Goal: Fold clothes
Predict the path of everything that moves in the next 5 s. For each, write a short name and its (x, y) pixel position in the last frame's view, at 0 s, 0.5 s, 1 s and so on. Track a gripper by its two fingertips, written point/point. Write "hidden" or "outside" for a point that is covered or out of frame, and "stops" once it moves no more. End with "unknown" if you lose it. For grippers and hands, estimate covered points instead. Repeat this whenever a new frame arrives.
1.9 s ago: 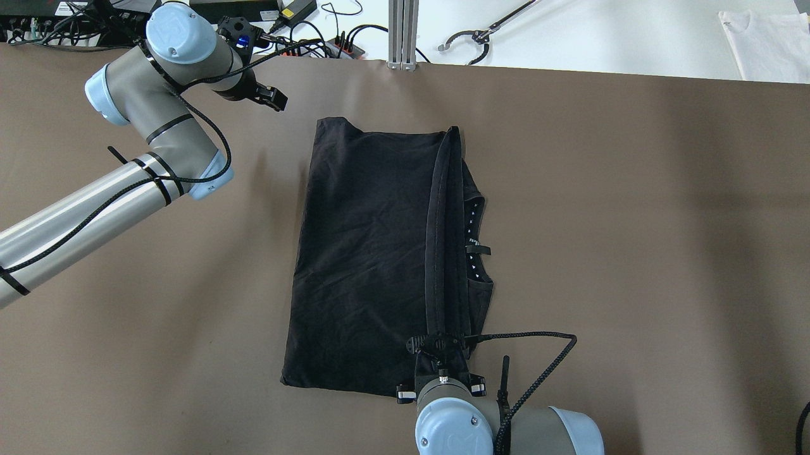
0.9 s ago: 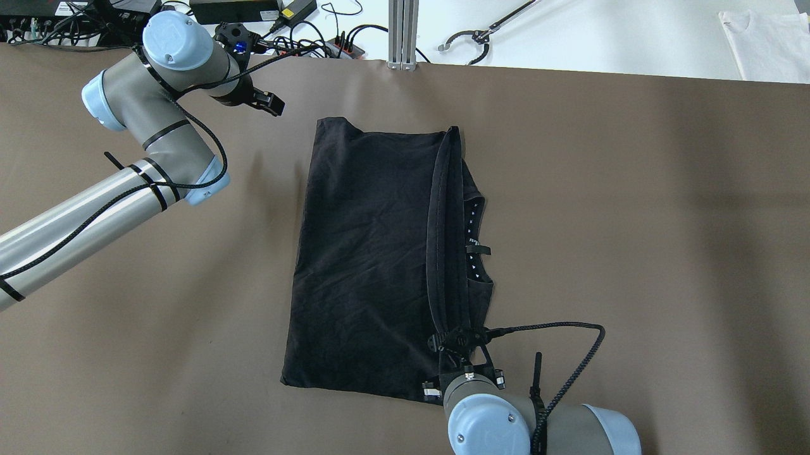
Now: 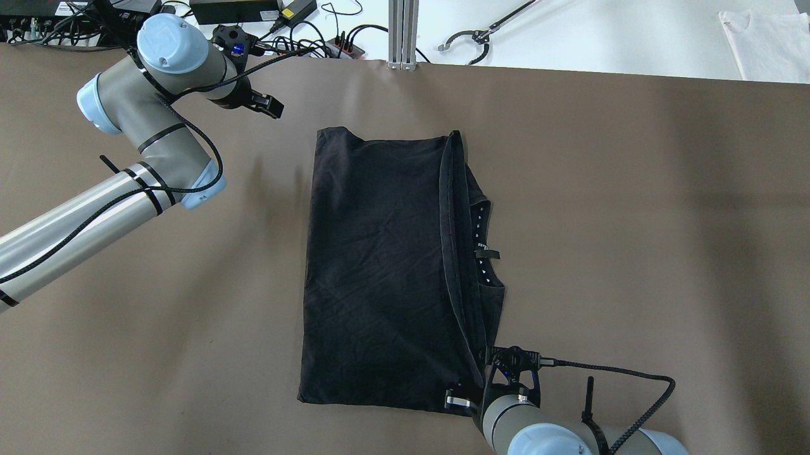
robot's left gripper: (236, 101)/(275, 114) (248, 113)/(288, 119) (252, 203)/(292, 195) (264, 324)/(305, 308) (284, 381)/(324, 363) (300, 388)/(329, 376) (318, 383)/(322, 382) stops
robot's right gripper: (468, 388)/(483, 390) (457, 347)/(501, 361) (455, 328)/(493, 353) (458, 318)/(495, 346) (460, 316)/(497, 344) (461, 316)/(497, 344) (465, 317)/(501, 345) (474, 322)/(509, 348) (460, 320)/(493, 349) (455, 328)/(490, 354) (457, 332)/(494, 355)

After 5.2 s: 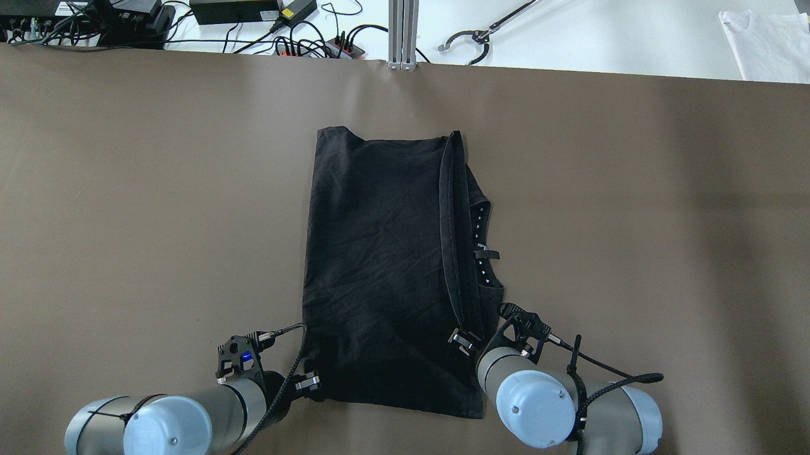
black t-shirt: (396, 273) (396, 273) (396, 274) (398, 280) (400, 286) (403, 290) (408, 283) (410, 246) (412, 230) (409, 219) (408, 218)
robot's left gripper: (316, 379)/(318, 379) (316, 379)/(317, 379) (315, 380)/(317, 379) (316, 380)/(317, 379) (321, 375)/(322, 375) (322, 378)/(323, 378) (317, 315)/(319, 314) (317, 242)/(318, 241) (334, 164)/(336, 163) (334, 146)/(335, 146) (319, 139)/(349, 135)
robot's right gripper: (457, 333)/(493, 356) (452, 345)/(486, 368) (458, 352)/(477, 366) (471, 358)/(473, 360) (466, 361)/(468, 362) (462, 383)/(464, 384) (470, 359)/(472, 360) (493, 299)/(494, 301) (499, 229)/(500, 230) (481, 193)/(484, 195) (465, 155)/(494, 175)

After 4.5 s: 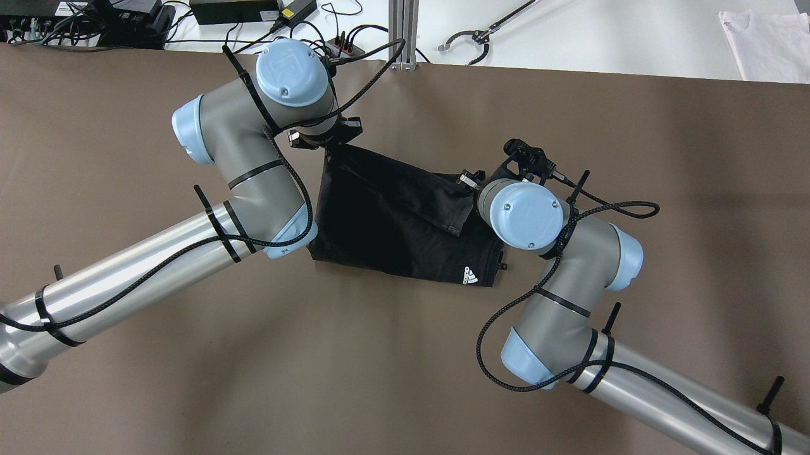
black t-shirt: (409, 219) (408, 217) (406, 216) (406, 216) (406, 216) (412, 209) (423, 199) stops
robot's left gripper: (333, 146)/(335, 146) (319, 138)/(350, 134) (293, 126)/(336, 118) (285, 124)/(329, 116) (282, 123)/(326, 115) (281, 123)/(325, 115) (279, 124)/(322, 117) (249, 112)/(293, 107) (96, 96)/(144, 105) outside outside
robot's right gripper: (481, 193)/(483, 195) (464, 155)/(494, 174) (458, 165)/(484, 189) (447, 199)/(465, 216) (453, 199)/(462, 209) (484, 170)/(484, 170) (496, 145)/(508, 152) (512, 151)/(552, 158) (658, 170)/(705, 155) outside outside

